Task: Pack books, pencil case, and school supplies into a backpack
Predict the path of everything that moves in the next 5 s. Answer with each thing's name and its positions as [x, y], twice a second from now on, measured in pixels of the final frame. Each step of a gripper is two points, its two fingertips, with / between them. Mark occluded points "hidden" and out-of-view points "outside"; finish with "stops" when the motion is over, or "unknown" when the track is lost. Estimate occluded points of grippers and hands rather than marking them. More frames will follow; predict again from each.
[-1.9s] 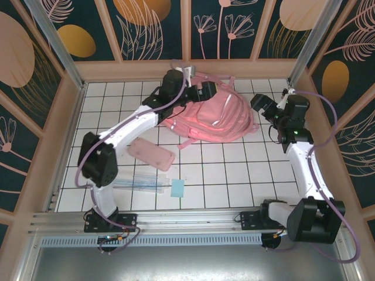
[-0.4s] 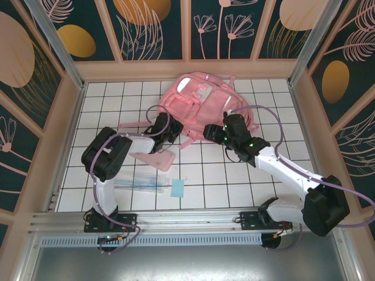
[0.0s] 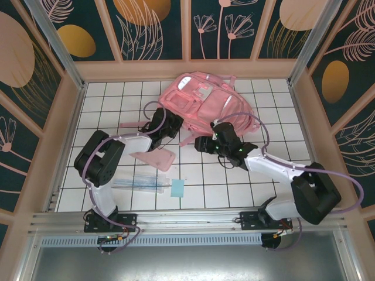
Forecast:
pink backpack: [207, 105] [207, 105] [208, 105] [208, 105] [206, 105] [206, 106] [209, 107] [213, 108] [214, 108] [216, 109] [211, 109]
left gripper: [180, 118]/[183, 122] [180, 116]/[182, 119] [180, 116]/[182, 119] [180, 116]/[182, 119] [177, 111]/[179, 114] [174, 110]/[176, 114] [171, 114]/[175, 120] [181, 117]/[181, 126] [186, 117]/[183, 128] [187, 121]/[187, 124] [184, 122]/[184, 125]
right gripper: [197, 145]/[199, 137] [190, 141]/[191, 134] [190, 136]/[191, 132] [209, 142]/[210, 137] [217, 149]/[218, 143] [203, 147]/[204, 140] [184, 140]/[184, 134] [183, 139]/[183, 133] [182, 138]/[183, 133] [196, 140]/[197, 136] [224, 140]/[225, 136]

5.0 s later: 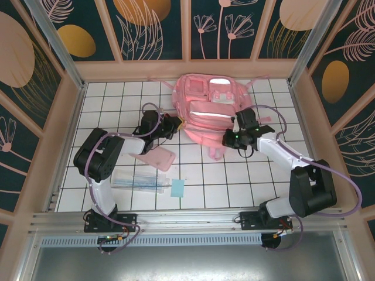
pink backpack: [211, 109] [206, 107] [204, 105] [202, 104] [200, 104] [195, 106] [191, 108] stops
left gripper: [184, 122]/[184, 125] [171, 108]/[169, 120] [171, 111]/[169, 121] [174, 117]/[173, 125] [174, 122]/[174, 127] [169, 124]/[170, 129] [164, 125]/[166, 130] [163, 123]/[164, 129] [165, 119]/[165, 124] [167, 115]/[165, 120] [166, 113]/[164, 118]
right gripper: [224, 140]/[225, 136] [200, 139]/[202, 133] [196, 139]/[196, 133] [195, 138]/[196, 133] [198, 136]/[199, 131] [206, 131]/[206, 126] [213, 126]/[213, 120] [215, 123]/[215, 117] [214, 121]/[214, 115] stops

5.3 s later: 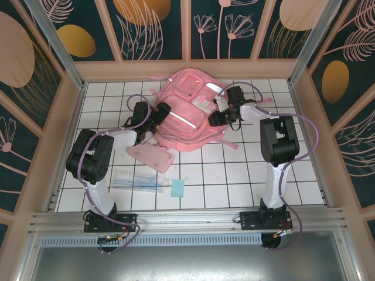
pink backpack: [192, 109] [192, 109] [193, 110] [196, 109] [198, 109] [199, 109] [199, 109] [201, 109] stops
left gripper: [165, 113]/[163, 118] [165, 113]/[163, 118] [165, 112]/[164, 117] [169, 105]/[168, 110] [175, 98]/[175, 103] [178, 96]/[178, 102] [179, 99]/[178, 105] [178, 106]/[176, 114] [178, 114]/[174, 122] stops
right gripper: [212, 124]/[210, 118] [214, 122]/[213, 118] [214, 124]/[213, 120] [215, 125]/[214, 120] [214, 126]/[214, 121] [213, 132]/[209, 127] [212, 137]/[206, 131] [211, 135]/[208, 130] [211, 134]/[209, 129] stops

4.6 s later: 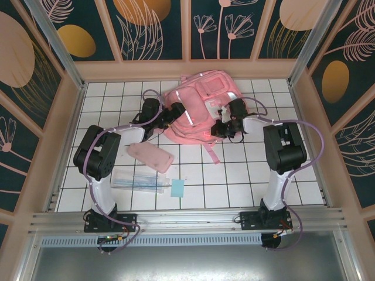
left gripper: [178, 114]/[174, 122] [178, 114]/[175, 122] [178, 113]/[175, 121] [184, 113]/[183, 122] [191, 122]/[191, 131] [193, 129]/[192, 137] [191, 131]/[190, 138] [194, 133]/[193, 137] [187, 131]/[186, 135] [192, 127]/[191, 132] [196, 128]/[195, 133]
right gripper: [212, 134]/[211, 129] [211, 132]/[210, 128] [196, 135]/[192, 132] [201, 134]/[194, 127] [217, 131]/[214, 125] [218, 130]/[215, 126] [218, 130]/[215, 126] [218, 130]/[215, 126] [224, 124]/[222, 121] [228, 118]/[226, 114] [222, 124]/[219, 120]

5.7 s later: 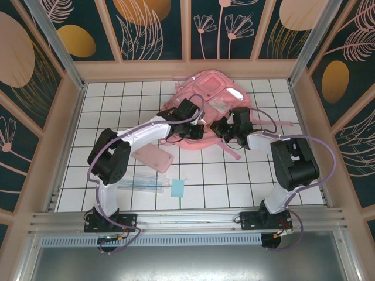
pink backpack: [208, 109] [212, 110] [216, 109] stops
left gripper: [200, 129]/[199, 134] [202, 128]/[200, 134] [203, 129]/[200, 135] [207, 129]/[204, 135] [212, 130]/[208, 136] [216, 131]/[212, 136] [208, 127]/[205, 133] [200, 124]/[197, 130] [196, 122]/[194, 128] [197, 124]/[196, 130] [199, 126]/[199, 132]
right gripper: [213, 131]/[210, 127] [219, 130]/[215, 126] [224, 130]/[221, 126] [224, 128]/[221, 125] [223, 126]/[220, 123] [223, 125]/[220, 121] [224, 125]/[221, 121] [226, 125]/[223, 122] [227, 127]/[223, 122] [227, 131]/[222, 124] [228, 136]/[221, 126]

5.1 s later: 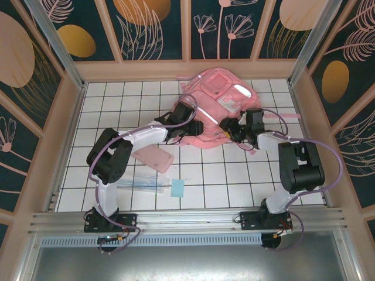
left gripper: [199, 126]/[199, 132] [199, 127]/[199, 133] [202, 125]/[201, 131] [205, 122]/[204, 128] [209, 120]/[207, 126] [213, 119]/[210, 125] [213, 121]/[210, 127] [212, 127]/[210, 133] stops
right gripper: [228, 136]/[221, 126] [225, 135]/[219, 124] [223, 125]/[218, 118] [220, 116]/[217, 112] stops

